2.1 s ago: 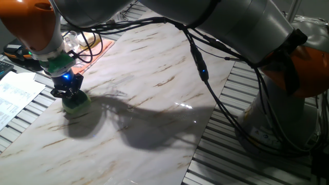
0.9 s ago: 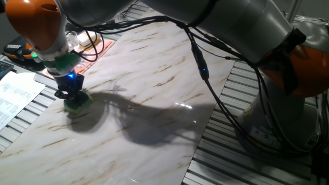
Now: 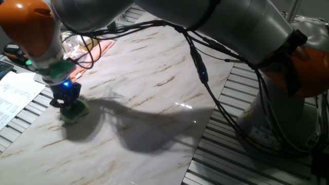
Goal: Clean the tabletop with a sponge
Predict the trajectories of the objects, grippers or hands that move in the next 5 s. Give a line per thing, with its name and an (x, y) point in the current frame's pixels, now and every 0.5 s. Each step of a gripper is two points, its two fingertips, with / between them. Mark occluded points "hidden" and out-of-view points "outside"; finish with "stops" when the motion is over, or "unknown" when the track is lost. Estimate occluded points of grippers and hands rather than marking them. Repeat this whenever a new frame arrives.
green sponge: (75, 111) (73, 120) (75, 124) (76, 127) (78, 132) (80, 134) (83, 133) (86, 128) (90, 123) (94, 120) (99, 118)
gripper: (72, 107)/(73, 107) (71, 118)/(72, 117) (71, 124)/(72, 124) (72, 126)/(73, 125) (75, 130)/(76, 129) (78, 134)/(79, 134) (84, 132)/(85, 131) (88, 123)/(89, 123) (88, 119)/(89, 118) (94, 117)/(94, 117) (100, 112)/(100, 111)

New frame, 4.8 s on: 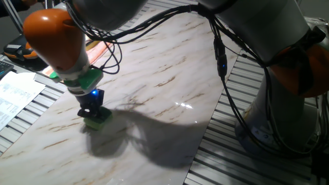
green sponge: (98, 118) (101, 117) (100, 119) (99, 120) (96, 123) (90, 130) (85, 137) (81, 135) (79, 126) (76, 117) (74, 112)
gripper: (98, 115)/(99, 114) (100, 114)/(100, 113) (98, 121)/(98, 120) (98, 118)/(99, 117) (95, 120)/(95, 119) (89, 128)/(89, 127) (82, 135)/(83, 135) (80, 135)/(81, 135) (77, 123)/(77, 122) (73, 113)/(74, 113) (72, 107)/(72, 107)

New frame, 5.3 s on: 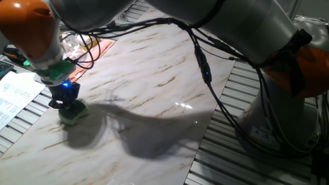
green sponge: (73, 112) (73, 114) (73, 116) (72, 122) (73, 126) (74, 130) (76, 135) stops
gripper: (70, 109)/(71, 108) (71, 112)/(71, 111) (71, 113)/(71, 113) (69, 120)/(70, 119) (68, 126)/(69, 125) (71, 126)/(71, 126) (73, 131)/(74, 131) stops

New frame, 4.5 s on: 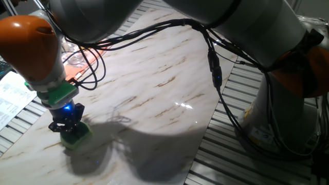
green sponge: (77, 135) (77, 135) (77, 136) (78, 138) (80, 141) (82, 145) (85, 150) (87, 150) (89, 151) (91, 153) (93, 155)
gripper: (73, 131)/(74, 130) (73, 131)/(74, 130) (73, 131)/(74, 130) (75, 134)/(76, 133) (77, 136)/(77, 136) (79, 143)/(80, 142) (81, 149)/(82, 148) (84, 149)/(85, 149) (86, 147)/(87, 147) (87, 150)/(88, 149) (91, 153)/(91, 152)

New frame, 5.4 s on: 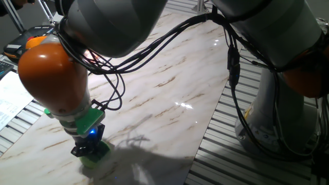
green sponge: (95, 155) (98, 147) (100, 139) (99, 131) (98, 124) (98, 121) (97, 119) stops
gripper: (93, 151)/(94, 150) (95, 140)/(96, 140) (97, 136)/(98, 135) (97, 127)/(98, 126) (96, 120)/(97, 119) (95, 115)/(96, 114) stops

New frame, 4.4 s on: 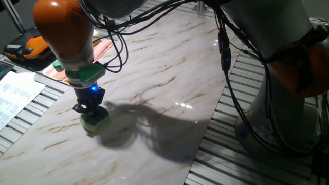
green sponge: (96, 119) (96, 119) (96, 119) (96, 119) (96, 119) (97, 115) (98, 111) (102, 105) (110, 98) (113, 95) (114, 94)
gripper: (93, 115)/(94, 114) (93, 115)/(94, 114) (93, 115)/(94, 114) (94, 115)/(94, 114) (94, 115)/(94, 114) (94, 115)/(94, 114) (95, 109)/(96, 109) (101, 102)/(102, 101) (108, 95)/(109, 94) (112, 90)/(113, 90) (112, 91)/(113, 90)

